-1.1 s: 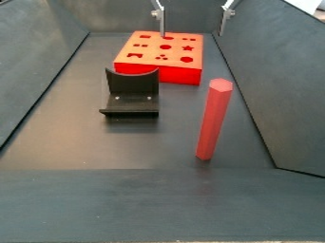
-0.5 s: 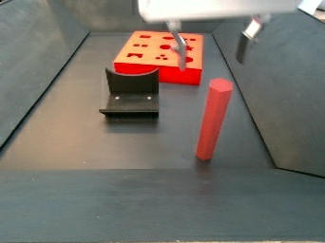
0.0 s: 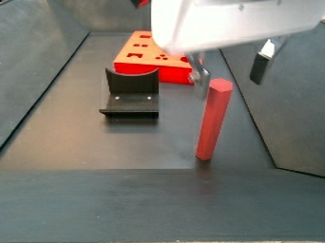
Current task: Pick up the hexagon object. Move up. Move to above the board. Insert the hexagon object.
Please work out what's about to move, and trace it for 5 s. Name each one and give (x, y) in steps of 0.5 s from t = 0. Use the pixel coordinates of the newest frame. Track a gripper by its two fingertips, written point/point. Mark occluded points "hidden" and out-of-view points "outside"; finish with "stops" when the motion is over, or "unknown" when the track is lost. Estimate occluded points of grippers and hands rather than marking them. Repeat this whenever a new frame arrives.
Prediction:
red hexagonal peg: (213, 119) (213, 119) (213, 119) (213, 119) (214, 120) (217, 117) (220, 108) (227, 98) (253, 83) (283, 50) (254, 28)
gripper: (204, 95)/(252, 82) (210, 115)/(247, 93) (205, 119)/(238, 94) (202, 118)/(234, 93) (212, 110)/(226, 99) (217, 115)/(232, 103) (214, 113)/(229, 101) (220, 89)/(236, 78) (252, 71)/(268, 60) (290, 25)/(308, 16) outside

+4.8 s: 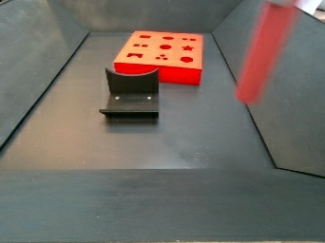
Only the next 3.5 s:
red hexagonal peg: (268, 38) (232, 14) (209, 4) (193, 1) (185, 0) (182, 0) (185, 14) (188, 22)
gripper: (277, 1)/outside outside outside outside outside outside outside outside/(197, 1)

